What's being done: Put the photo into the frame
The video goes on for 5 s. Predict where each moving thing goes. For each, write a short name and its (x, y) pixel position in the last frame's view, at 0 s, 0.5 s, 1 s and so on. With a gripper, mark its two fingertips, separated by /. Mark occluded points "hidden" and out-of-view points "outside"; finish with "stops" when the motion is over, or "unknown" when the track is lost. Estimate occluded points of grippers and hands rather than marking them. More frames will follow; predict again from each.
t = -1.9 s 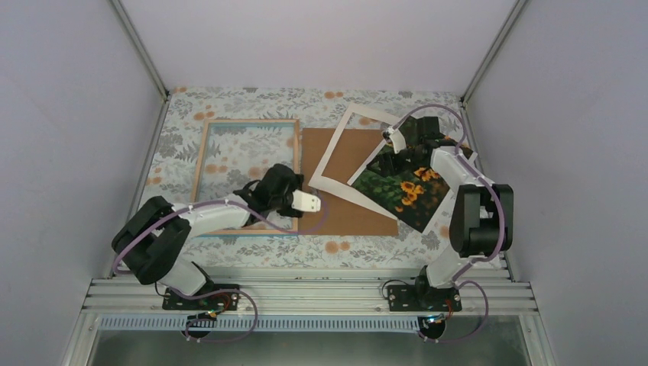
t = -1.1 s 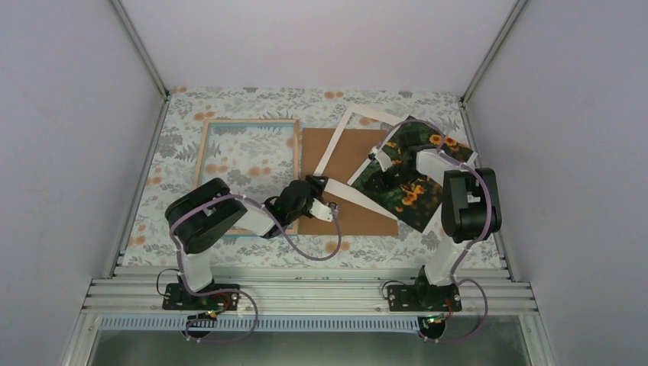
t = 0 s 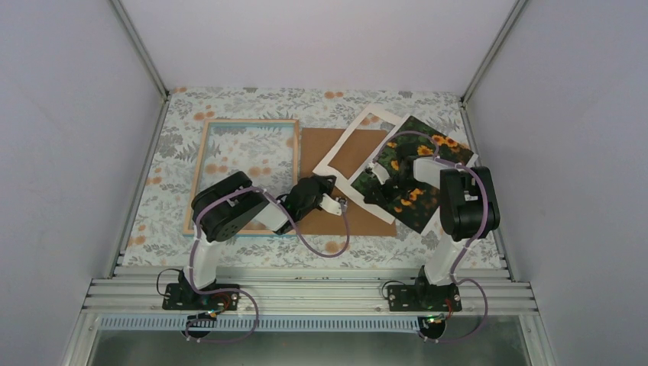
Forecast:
white mat border: (391, 167) (370, 150) (328, 118) (275, 109) (251, 124) (248, 142) (245, 158) (247, 163) (247, 168) (247, 170) (247, 173)
sunflower photo: (413, 173) (420, 162) (421, 152) stops
robot's left gripper: (336, 178)/(334, 181) (332, 166)/(332, 166) (292, 127)/(292, 128) (216, 106)/(216, 106) (204, 151)/(204, 152) (199, 180)/(199, 180) (202, 201)/(202, 201) (206, 211)/(207, 212) (206, 214)/(206, 215) (207, 210)/(207, 211) (205, 206)/(208, 221)
robot's right gripper: (365, 202)/(367, 201) (371, 181)/(379, 175) (383, 165)/(394, 159) (382, 167)/(393, 160) stops

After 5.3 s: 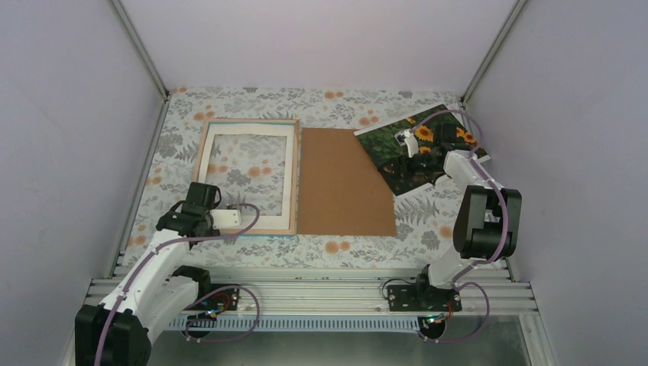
sunflower photo: (420, 149) (420, 149) (420, 149) (420, 149) (420, 149) (420, 149) (420, 149) (420, 149) (418, 147) (392, 129) (336, 92)
robot's left gripper: (205, 208)/(209, 228) (206, 207)/(210, 227) (209, 190)/(215, 211) (257, 131)/(269, 154) (333, 117)/(351, 129) (347, 147)/(363, 143) (356, 143)/(370, 136) (369, 143)/(380, 138) (380, 150)/(383, 148) (366, 122)/(366, 121) (305, 78)/(306, 78)
robot's right gripper: (379, 168)/(389, 164) (379, 169)/(389, 164) (379, 169)/(389, 164) (382, 164)/(394, 161) (397, 156)/(410, 154) (408, 167)/(420, 166) (410, 172)/(418, 170) (410, 172)/(418, 170) (408, 172)/(418, 169) (402, 161)/(416, 158) (398, 157)/(412, 152)

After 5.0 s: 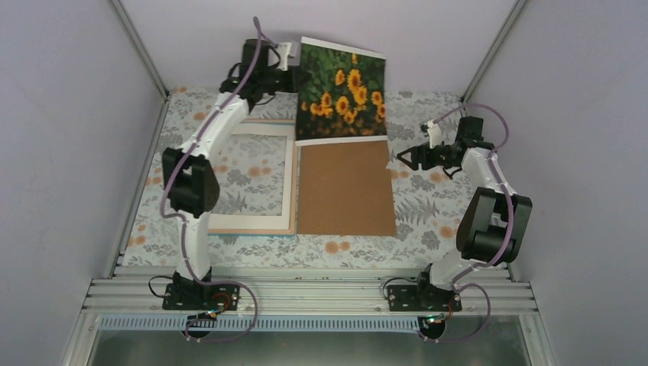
sunflower photo: (341, 93) (266, 83) (206, 66) (216, 94) (235, 130) (242, 145) (245, 151) (249, 158) (248, 163) (247, 168) (246, 174)
robot's left gripper: (311, 77)/(311, 77) (234, 72)/(235, 73) (182, 38)/(183, 38) (235, 114)/(235, 115) (245, 161)/(245, 162) (252, 172)/(252, 173) (250, 180)/(250, 180) (257, 187)/(257, 187) (252, 190)/(252, 195) (251, 187)/(249, 211) (252, 187)/(248, 219)
robot's right gripper: (398, 156)/(412, 151) (389, 165)/(407, 160) (385, 165)/(402, 158) stops

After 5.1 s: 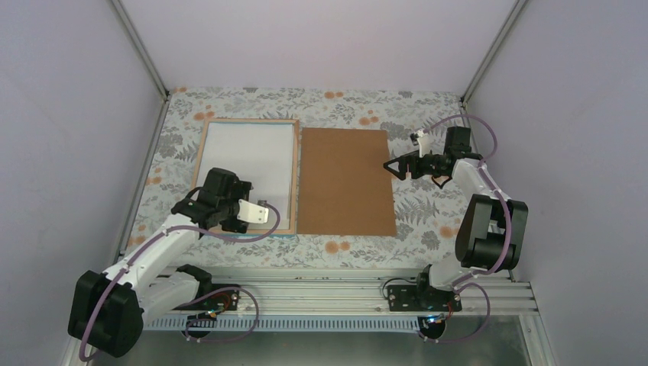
brown backing board: (346, 182) (346, 182) (346, 182) (346, 182) (346, 182) (345, 181) (343, 181) (344, 181) (345, 181) (333, 180) (315, 179)
robot's left gripper: (251, 188)/(248, 220) (249, 189)/(246, 221) (254, 173)/(256, 205) (288, 158)/(298, 187) (320, 173)/(337, 194) (305, 173)/(328, 184) (298, 169)/(323, 175) (302, 171)/(327, 172) (301, 177)/(323, 177) (290, 169)/(310, 167) (268, 167)/(288, 163)
robot's right gripper: (385, 165)/(401, 159) (384, 166)/(401, 160) (385, 169)/(402, 163) (386, 176)/(403, 173) (390, 175)/(407, 175) (389, 170)/(403, 174) (387, 175)/(400, 183) (384, 172)/(395, 181) (383, 170)/(391, 177) (371, 170)/(379, 175) (355, 174)/(362, 179)

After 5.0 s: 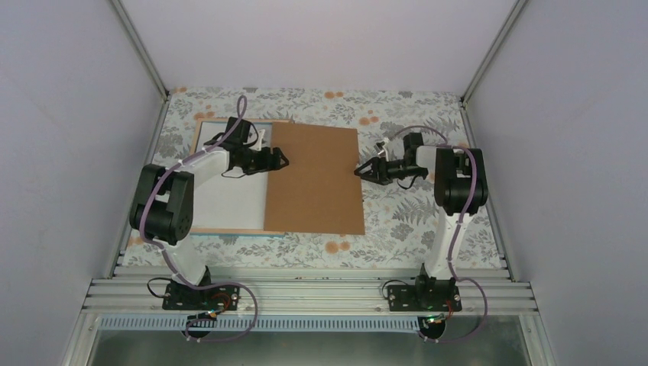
brown backing board: (315, 179) (314, 180) (314, 179) (320, 166) (327, 150) (312, 91) (307, 127) (301, 172) (307, 182) (311, 184) (317, 181)
robot's left gripper: (268, 167)/(289, 163) (264, 169)/(284, 164) (273, 173)/(286, 169) (295, 156)/(301, 154) (306, 136)/(306, 136) (296, 93)/(296, 94) (285, 142)/(285, 142) (282, 186)/(282, 186) (285, 201)/(285, 201) (286, 203)/(286, 203) (286, 196)/(281, 198)
robot's right gripper: (355, 174)/(362, 179) (354, 175)/(361, 179) (355, 175)/(362, 179) (356, 174)/(362, 179) (364, 166)/(375, 171) (425, 119)/(447, 117) (443, 81)/(470, 68) (381, 123)/(392, 114) (360, 150)/(363, 147) (347, 157)/(346, 157) (349, 153)/(349, 153)

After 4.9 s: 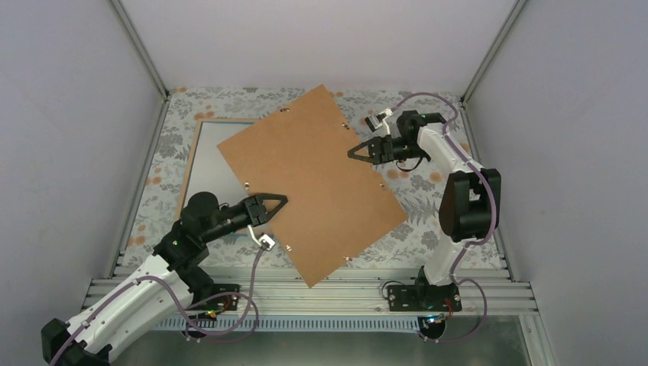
wooden picture frame: (236, 176) (236, 176) (236, 176) (236, 176) (236, 176) (236, 176) (264, 176) (302, 176) (312, 177) stops
sunflower photo: (236, 176) (236, 176) (236, 176) (236, 176) (236, 176) (236, 176) (264, 176) (302, 176) (312, 177) stops
brown backing board: (313, 184) (346, 164) (356, 163) (361, 153) (361, 149) (361, 149) (363, 149) (362, 149) (354, 137) (352, 121) (352, 114)
robot's left gripper: (286, 199)/(282, 200) (282, 181)/(271, 191) (256, 112)/(267, 145) (189, 132)/(218, 140) (170, 169)/(194, 165) (180, 174)/(200, 169) (216, 170)/(235, 170) (253, 168)/(270, 171) (276, 130)/(288, 134) (284, 102)/(291, 111) (298, 124)/(299, 125)
robot's right gripper: (348, 154)/(348, 154) (378, 142)/(378, 142) (390, 146)/(390, 146) (394, 132)/(394, 133) (395, 128)/(395, 128) (395, 128)/(395, 129) (398, 128)/(398, 128) (399, 133)/(399, 133) (390, 118)/(390, 118) (394, 104)/(394, 104) (397, 97)/(397, 97)

